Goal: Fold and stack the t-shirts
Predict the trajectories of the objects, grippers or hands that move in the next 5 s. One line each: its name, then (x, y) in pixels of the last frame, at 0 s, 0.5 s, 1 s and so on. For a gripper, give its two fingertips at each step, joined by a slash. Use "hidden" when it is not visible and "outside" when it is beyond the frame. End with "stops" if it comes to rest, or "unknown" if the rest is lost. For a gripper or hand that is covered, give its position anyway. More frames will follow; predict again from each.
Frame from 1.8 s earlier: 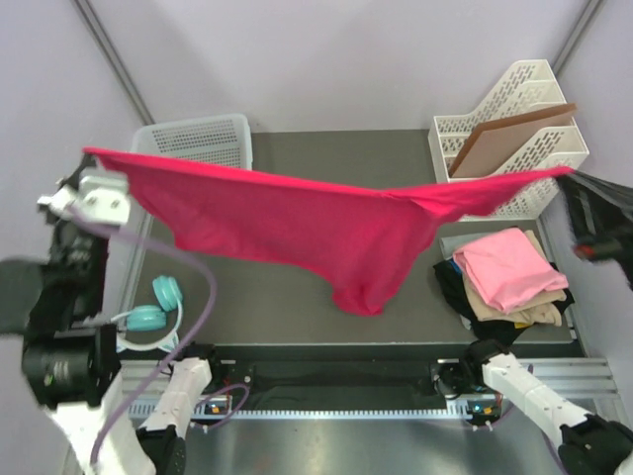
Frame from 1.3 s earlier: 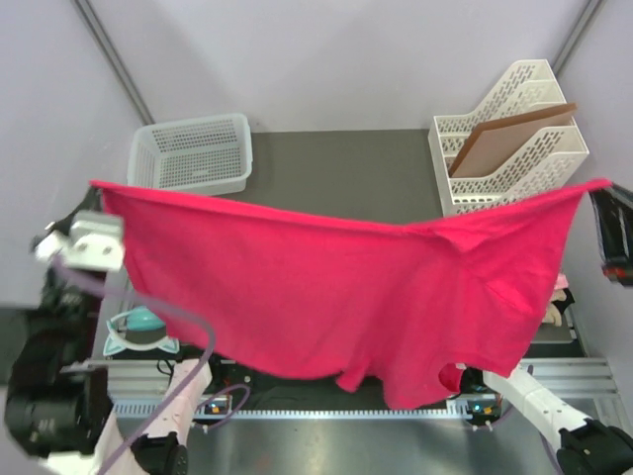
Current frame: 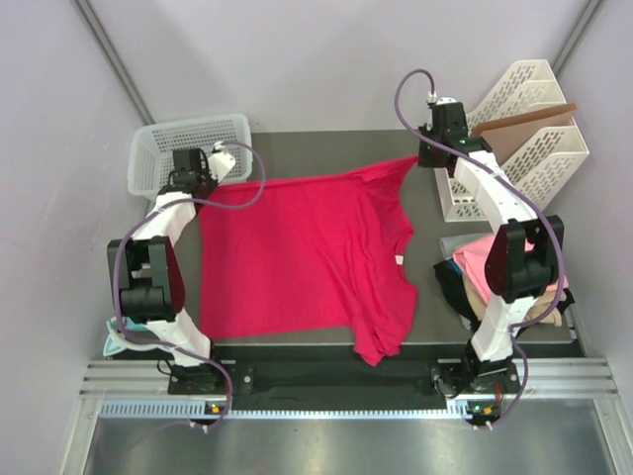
red t-shirt: (313, 255) (312, 260) (313, 266) (314, 271) (316, 277) stops
robot's left gripper: (193, 191)/(193, 191) (190, 197)/(190, 197) (190, 212)/(190, 212) (193, 236)/(193, 236) (198, 256)/(198, 256) (185, 247)/(203, 267) (193, 217)/(212, 234) (205, 227)/(221, 240) (204, 230)/(219, 242) (204, 228)/(219, 239) (204, 224)/(219, 236)
robot's right gripper: (424, 160)/(424, 160) (422, 174)/(422, 174) (424, 191)/(424, 191) (409, 226)/(409, 226) (414, 244)/(414, 244) (403, 236)/(433, 237) (376, 215)/(391, 215) (381, 221)/(394, 223) (392, 222)/(402, 225) (405, 226)/(415, 228) (388, 217)/(397, 220)

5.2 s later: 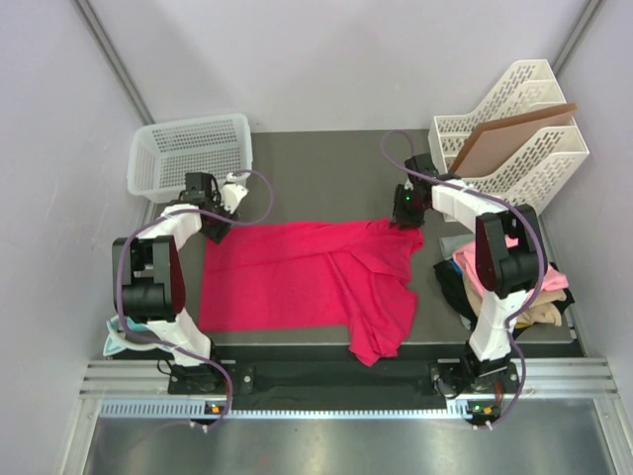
robot's left gripper: (208, 226)/(222, 237) (215, 228)/(228, 238) (213, 221)/(226, 229) (212, 216)/(224, 224) (187, 195)/(204, 203) (209, 269)/(219, 281) (213, 301)/(220, 316) (219, 296)/(226, 309) (222, 301)/(223, 302) (220, 286)/(223, 292) (208, 288)/(215, 301)
robot's right gripper: (389, 227)/(398, 229) (389, 230)/(397, 232) (391, 220)/(398, 222) (395, 214)/(405, 217) (400, 208)/(418, 212) (395, 248)/(417, 248) (379, 322)/(401, 319) (384, 350)/(403, 346) (382, 351)/(394, 349) (386, 344)/(386, 343) (392, 340)/(392, 340)

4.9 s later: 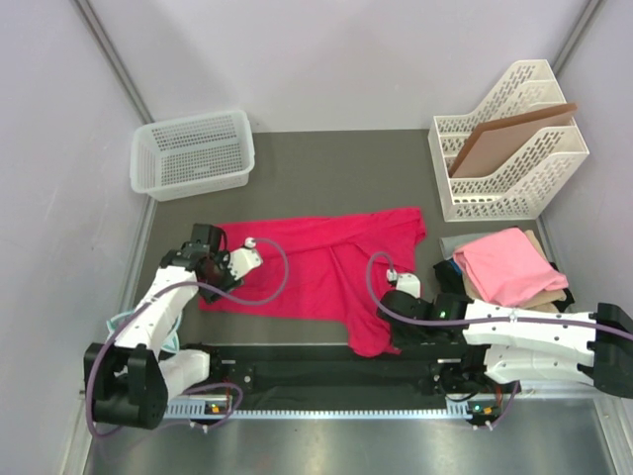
robot's left gripper: (208, 283)/(216, 297) (210, 306)/(215, 318) (216, 306)/(216, 306) (211, 299)/(211, 299) (206, 303)/(206, 303) (214, 268)/(214, 268) (215, 261)/(215, 261) (217, 245)/(217, 245) (211, 233)/(214, 246) (213, 200)/(227, 229) (223, 257)/(235, 283)
robot's right gripper: (392, 341)/(392, 341) (391, 338)/(391, 338) (389, 335)/(389, 335) (393, 335)/(393, 335) (403, 335)/(404, 335) (407, 325)/(408, 325) (414, 307)/(414, 307) (413, 291)/(413, 291) (413, 279)/(413, 279) (413, 273)/(414, 273) (414, 268)/(415, 268)

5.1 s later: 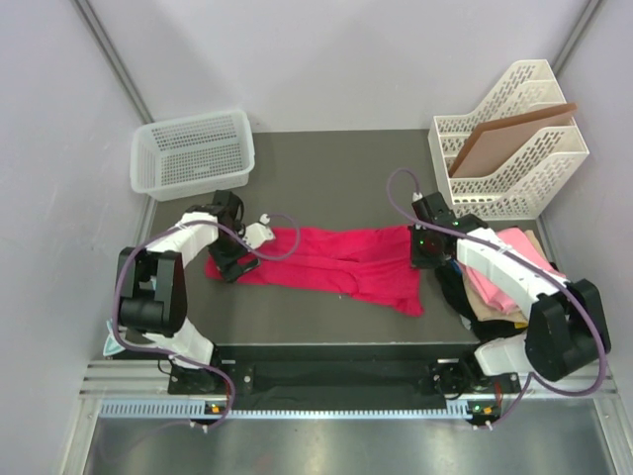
robot's left gripper: (220, 256)/(233, 282) (205, 260)/(219, 284) (193, 245)/(211, 270) (219, 244)/(237, 266) (221, 255)/(238, 275) (219, 256)/(236, 276) (217, 261)/(234, 281) (215, 265)/(233, 285) (211, 267)/(228, 289) (204, 262)/(222, 284) (204, 227)/(224, 247)
robot's right gripper: (414, 266)/(414, 266) (411, 260)/(418, 261) (403, 229)/(417, 229) (352, 261)/(362, 255) (345, 268)/(355, 261) (345, 274)/(355, 266) (355, 267)/(358, 264) (358, 257)/(361, 253) (358, 237)/(363, 233) (366, 218)/(390, 206) (377, 258)/(395, 255)

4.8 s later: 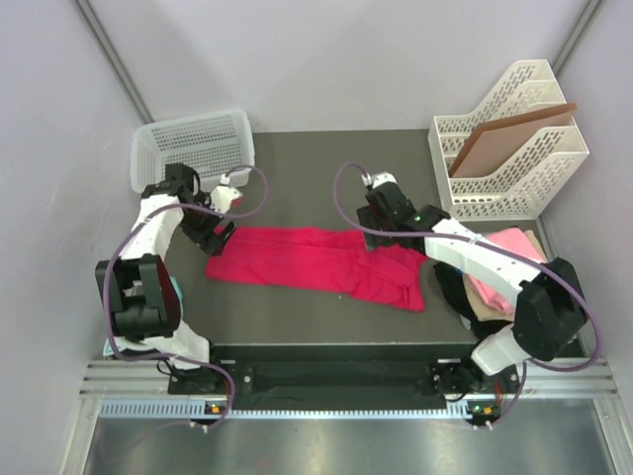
robot's left gripper: (201, 234)/(222, 254) (208, 245)/(227, 263) (205, 246)/(225, 263) (210, 243)/(229, 262) (208, 248)/(227, 267) (207, 255)/(226, 274) (205, 257)/(225, 277) (204, 261)/(223, 281) stops
robot's right gripper: (371, 239)/(394, 232) (399, 257)/(406, 258) (404, 253)/(410, 255) (412, 244)/(424, 247) (404, 274)/(415, 277) (402, 272)/(412, 275) (403, 265)/(412, 267) (406, 259)/(413, 261) (411, 259)/(411, 259) (411, 249)/(411, 249) (411, 246)/(416, 246)

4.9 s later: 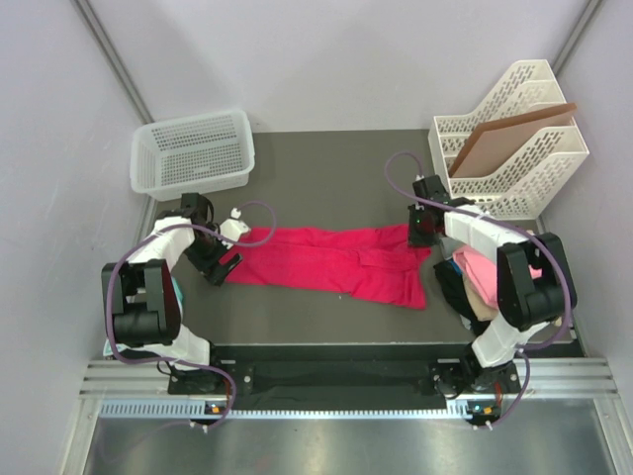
red t-shirt: (322, 261) (322, 261) (322, 261) (322, 261) (322, 261) (322, 261) (321, 262) (311, 264) (295, 263) (304, 264) (316, 265)
robot's left gripper: (202, 263)/(221, 284) (200, 261)/(219, 282) (197, 230)/(221, 245) (207, 244)/(229, 251) (209, 248)/(228, 254) (211, 248)/(225, 253) (229, 254)/(229, 254) (208, 256)/(208, 256) (192, 239)/(192, 239) (238, 235)/(238, 235) (268, 246)/(268, 246)
robot's right gripper: (410, 245)/(414, 245) (406, 232)/(418, 233) (382, 258)/(389, 260) (382, 258)/(389, 259) (384, 259)/(391, 260) (386, 261)/(392, 262) (386, 262)/(392, 264) (386, 260)/(392, 261) (388, 258)/(395, 259) (390, 260)/(396, 261) (392, 263)/(398, 264)

